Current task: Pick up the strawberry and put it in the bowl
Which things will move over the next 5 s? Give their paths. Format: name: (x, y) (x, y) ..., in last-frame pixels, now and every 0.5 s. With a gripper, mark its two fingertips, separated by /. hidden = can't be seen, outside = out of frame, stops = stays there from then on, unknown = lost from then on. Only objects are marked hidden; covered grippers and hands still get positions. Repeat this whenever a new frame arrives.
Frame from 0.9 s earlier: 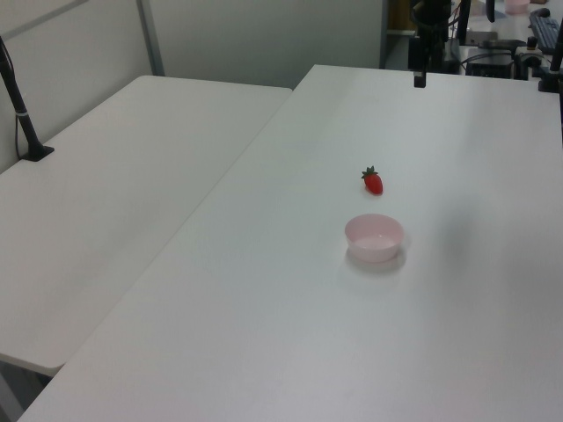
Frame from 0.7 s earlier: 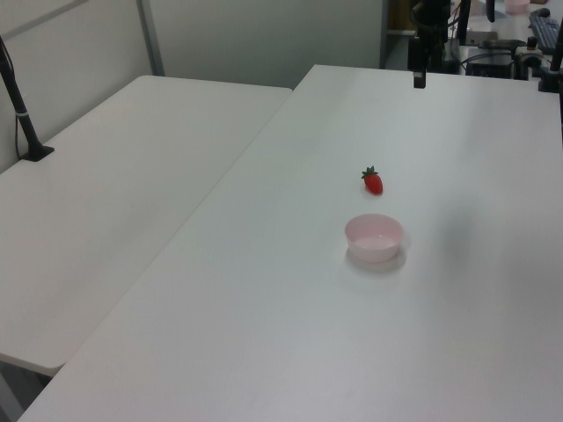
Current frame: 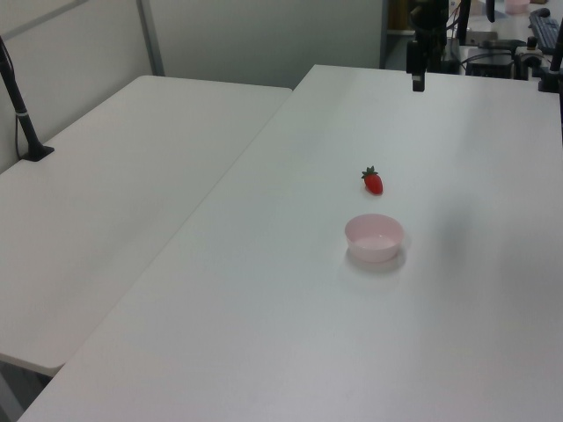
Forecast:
red strawberry: (373, 182) (373, 182) (373, 182) (373, 182) (370, 184) (374, 172) (382, 213) (381, 233) stops
gripper: (435, 72)/(419, 90) (417, 89)/(397, 106) (393, 131)/(366, 144) (388, 164)/(362, 174) (375, 183)/(361, 189) (374, 170)/(363, 179) (378, 209)/(371, 222) (380, 219)/(372, 234) (375, 194)/(359, 221) (400, 115)/(388, 140) (420, 79)/(406, 99)

